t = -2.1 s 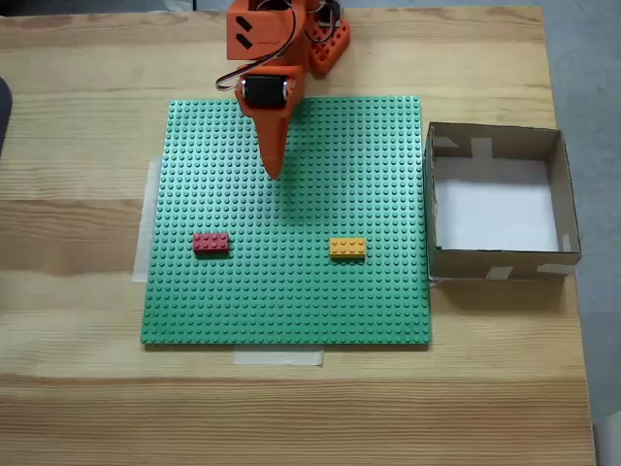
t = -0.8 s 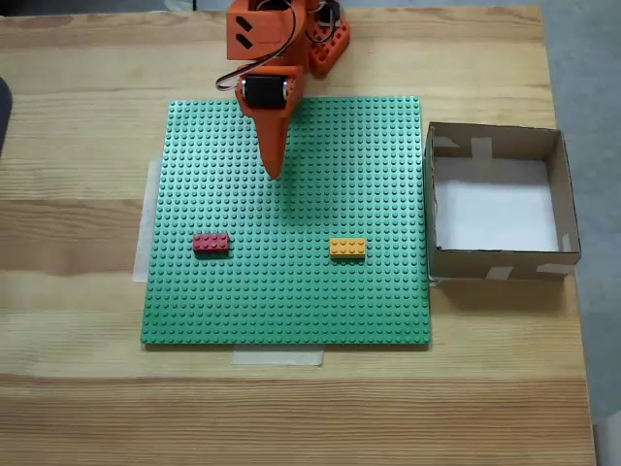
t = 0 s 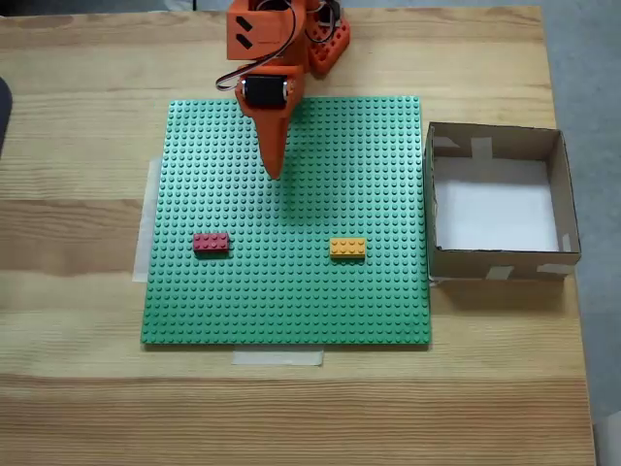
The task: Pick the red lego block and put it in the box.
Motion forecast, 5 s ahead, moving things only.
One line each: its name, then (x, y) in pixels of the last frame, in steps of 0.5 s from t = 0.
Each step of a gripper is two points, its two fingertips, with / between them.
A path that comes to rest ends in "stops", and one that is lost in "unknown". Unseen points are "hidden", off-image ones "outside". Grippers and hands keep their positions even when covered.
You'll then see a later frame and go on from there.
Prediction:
orange gripper: (275, 178)/(276, 174) (275, 178)/(276, 174) (275, 178)/(276, 174) (275, 178)/(276, 174) (275, 177)/(276, 174) (272, 172)/(273, 169) (259, 166)/(260, 163) (229, 176)/(231, 172) (198, 207)/(201, 192) (189, 239)/(193, 212) (207, 255)/(209, 227)

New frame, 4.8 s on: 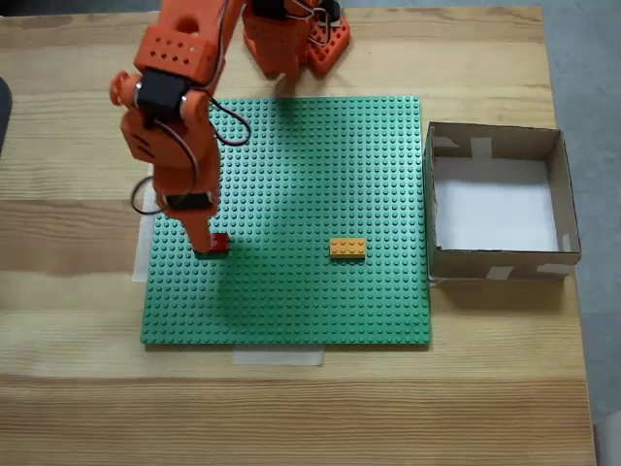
red lego block: (211, 243) (211, 243) (211, 244) (211, 245) (210, 229) (226, 202) (285, 170) (366, 149) (437, 151) (472, 164) (486, 179)
orange gripper: (203, 251)/(206, 222) (213, 261)/(213, 234) (213, 262)/(213, 236) (213, 263)/(213, 238) (209, 245)/(211, 224) (228, 215)/(227, 196) (290, 181)/(285, 164) (374, 158)/(365, 143) (447, 159)/(435, 146) (484, 172)/(469, 159) (499, 186)/(482, 174)

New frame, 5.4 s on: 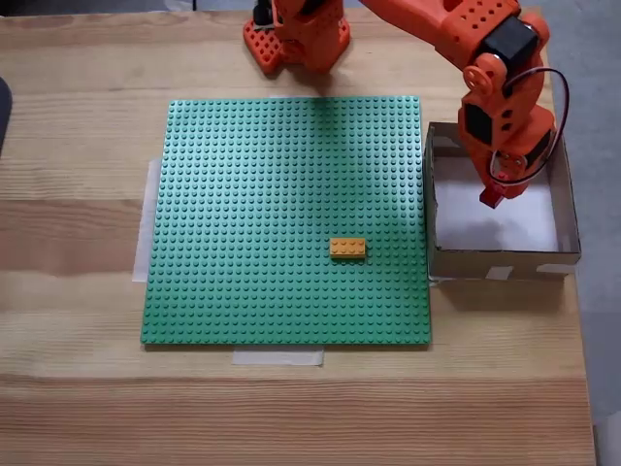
red lego block: (498, 190) (503, 202) (507, 213) stops
orange gripper: (510, 197)/(492, 185) (520, 205)/(497, 192) (531, 212)/(502, 199) (512, 207)/(486, 193) (474, 192)/(457, 179) (437, 178)/(428, 164) (371, 164)/(369, 161) (312, 153)/(312, 150) (295, 154)/(296, 151) (278, 154)/(279, 151) (276, 174)/(277, 170)

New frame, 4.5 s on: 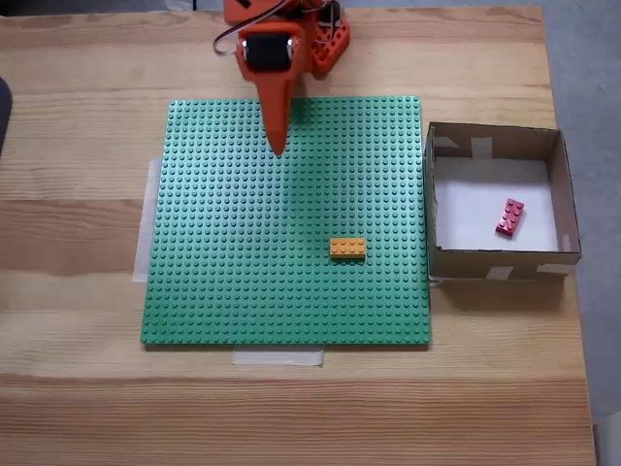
orange gripper: (278, 154)/(279, 151) (276, 174)/(277, 170) (273, 180)/(274, 176) stops

